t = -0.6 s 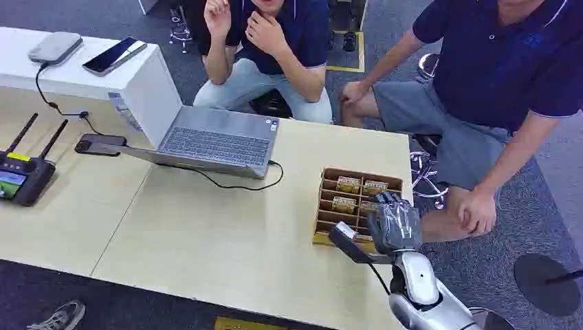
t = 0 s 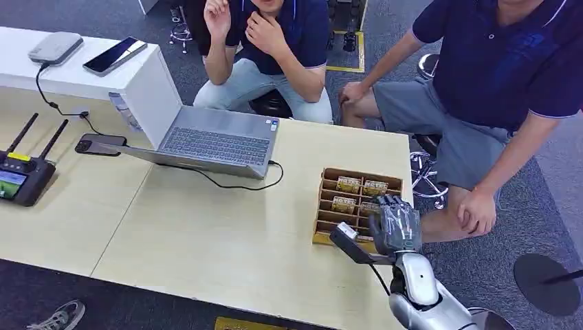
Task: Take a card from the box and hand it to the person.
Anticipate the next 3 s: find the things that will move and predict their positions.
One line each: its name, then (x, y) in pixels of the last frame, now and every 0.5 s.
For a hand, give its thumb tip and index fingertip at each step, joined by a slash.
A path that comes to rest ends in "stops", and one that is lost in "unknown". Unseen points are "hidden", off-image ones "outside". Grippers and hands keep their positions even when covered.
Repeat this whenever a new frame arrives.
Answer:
yellow printed card: (372, 210) (372, 212) (372, 215) (384, 200) (402, 164) (383, 146) (364, 128)
five-fingered robot hand: (371, 215)/(376, 198) (373, 218)/(377, 199) (376, 220)/(378, 200) (389, 207)/(392, 185) (411, 177)/(418, 153) (410, 176)/(415, 144) (408, 174)/(413, 134)
laptop user's left hand (as seen in image): (226, 5)/(220, 3) (226, 5)/(219, 3) (225, 5)/(219, 3) (225, 4)/(218, 3) (225, 11)/(219, 12) (232, 51)/(225, 57) (239, 90)/(231, 102)
person in shorts' left hand (as seen in image): (348, 102)/(340, 98) (348, 102)/(340, 99) (347, 102)/(340, 99) (365, 112)/(352, 120) (397, 130)/(374, 159) (384, 112)/(369, 142) (371, 95)/(365, 124)

